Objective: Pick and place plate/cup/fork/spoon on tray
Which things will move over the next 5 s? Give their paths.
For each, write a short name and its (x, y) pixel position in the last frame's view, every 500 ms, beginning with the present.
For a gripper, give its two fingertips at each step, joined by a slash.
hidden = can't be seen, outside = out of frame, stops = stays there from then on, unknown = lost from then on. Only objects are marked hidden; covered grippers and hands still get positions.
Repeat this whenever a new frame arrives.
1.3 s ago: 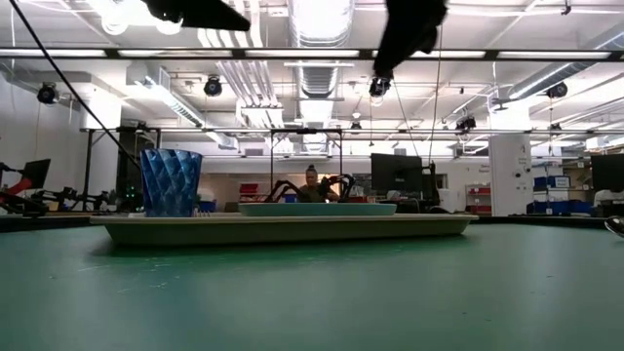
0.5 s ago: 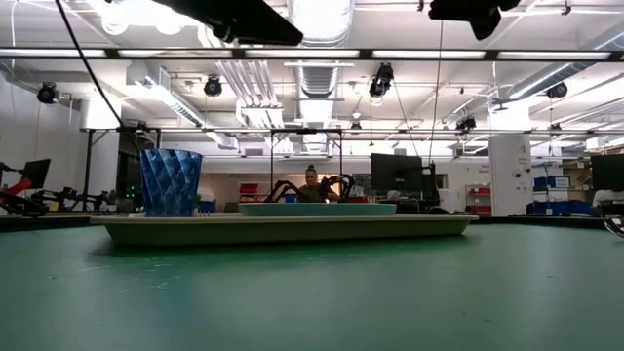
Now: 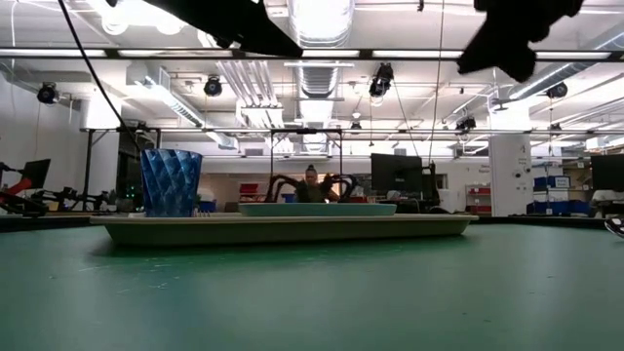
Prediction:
metal spoon: (615, 227) (615, 227) (615, 227) (615, 227) (615, 227) (615, 227) (614, 228) (609, 229) (597, 230) (535, 184) (470, 135)
left gripper: (301, 55)/(302, 51) (296, 58)/(297, 54) (291, 62)/(292, 57) (285, 66)/(287, 61) (280, 71)/(281, 67) (275, 76)/(277, 72) (274, 78)/(276, 74) (274, 77)/(276, 73) (274, 77)/(276, 73) (277, 71)/(279, 67) (283, 63)/(285, 59)
right gripper: (457, 63)/(460, 72) (497, 98)/(507, 105) (537, 132)/(554, 137) (574, 165)/(595, 169) (603, 196)/(613, 199) (622, 221)/(622, 223) (622, 231)/(622, 233) (622, 232)/(622, 234) (622, 234)/(622, 236) (531, 177)/(534, 180) (451, 120)/(456, 125)

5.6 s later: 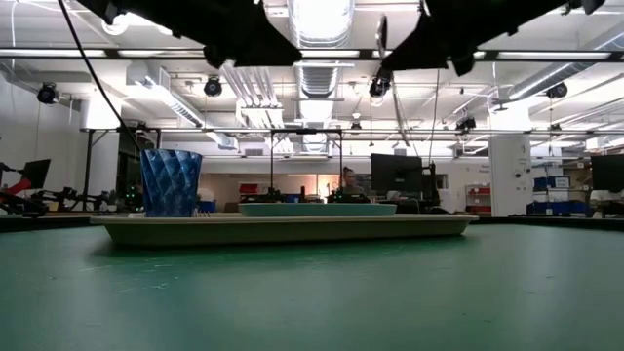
metal spoon: (393, 84) (358, 93) (356, 98) (356, 98) (357, 100) (356, 102) (351, 104) (318, 91) (280, 65) (256, 60) (213, 112)
left gripper: (297, 61)/(301, 56) (326, 36)/(337, 23) (346, 43)/(352, 35) (348, 54)/(354, 46) (350, 58)/(357, 52) (346, 63)/(352, 58) (342, 66)/(347, 62) (311, 66)/(316, 57) (273, 46)/(278, 37) (256, 54)/(262, 48) (218, 107)/(227, 102)
right gripper: (380, 64)/(384, 69) (346, 76)/(350, 82) (344, 81)/(348, 86) (345, 81)/(348, 87) (344, 79)/(349, 86) (342, 71)/(349, 81) (361, 52)/(370, 63) (400, 19)/(405, 27) (436, 5)/(438, 11) (449, 3)/(451, 8) (451, 2)/(453, 7)

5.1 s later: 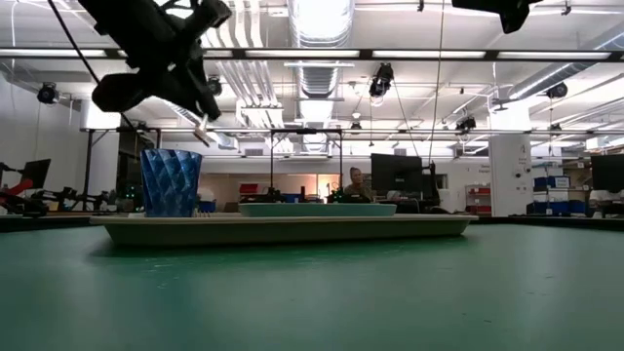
metal spoon: (203, 125) (183, 167) (181, 184) (188, 189) (185, 196) (185, 197) (185, 197) hidden hidden hidden hidden
left gripper: (210, 120)/(218, 114) (196, 151)/(204, 146) (187, 165)/(195, 160) (186, 171)/(193, 167) (185, 180)/(192, 176) (185, 181)/(192, 177) (185, 181)/(192, 177) (182, 182)/(195, 177) (182, 196)/(195, 192) (182, 214)/(195, 210) (180, 225)/(192, 221)

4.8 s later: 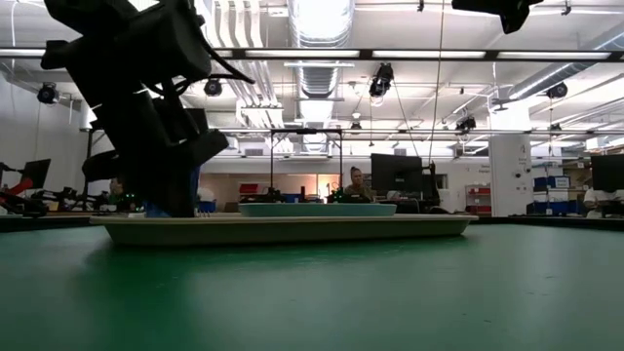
left gripper: (182, 224)/(195, 220) (176, 226)/(188, 223) (169, 229)/(182, 225) (178, 218)/(189, 214) (191, 205)/(200, 200) (194, 212)/(204, 207) (194, 224)/(207, 220) (191, 227)/(205, 223) (176, 227)/(188, 223) (162, 219)/(171, 216) (159, 210)/(166, 206)

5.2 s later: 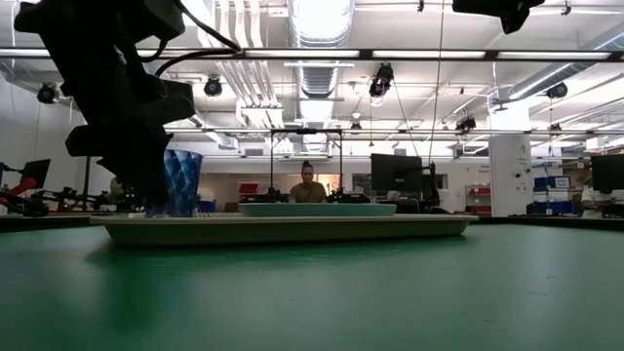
left gripper: (160, 209)/(168, 205) (155, 213)/(162, 209) (173, 200)/(178, 196) (222, 187)/(228, 182) (217, 223)/(226, 219) (219, 227)/(230, 223) (219, 231)/(231, 227) (220, 229)/(232, 226) (223, 223)/(232, 219) (234, 169)/(241, 165) (245, 104)/(251, 99)
right gripper: (452, 7)/(454, 12) (452, 7)/(454, 12) (452, 7)/(454, 12) (452, 7)/(454, 12) (452, 7)/(454, 12) (452, 7)/(454, 12) (452, 7)/(454, 12) (452, 7)/(454, 12) (452, 7)/(454, 12) (430, 13)/(433, 19) (403, 20)/(405, 29)

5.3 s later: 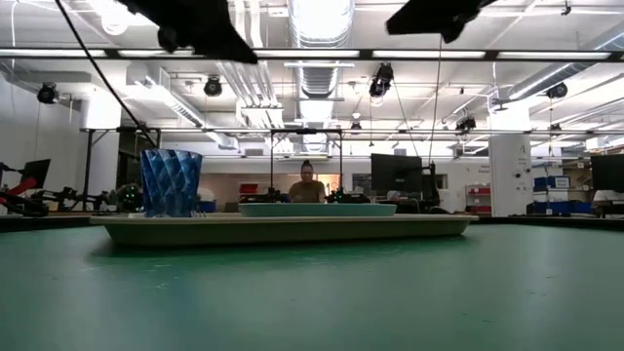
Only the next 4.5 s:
left gripper: (253, 64)/(257, 59) (253, 30)/(256, 26) (249, 10)/(252, 6) (240, 11)/(243, 7) (232, 12)/(235, 8) (230, 12)/(233, 8) (230, 12)/(233, 9) (230, 13)/(233, 9) (222, 17)/(226, 11) (201, 24)/(208, 14)
right gripper: (386, 24)/(389, 34) (319, 73)/(323, 81) (274, 121)/(279, 127) (262, 167)/(267, 172) (249, 213)/(256, 217) (247, 222)/(253, 226) (241, 222)/(248, 226) (252, 200)/(258, 204) (288, 158)/(293, 163) (353, 96)/(358, 101)

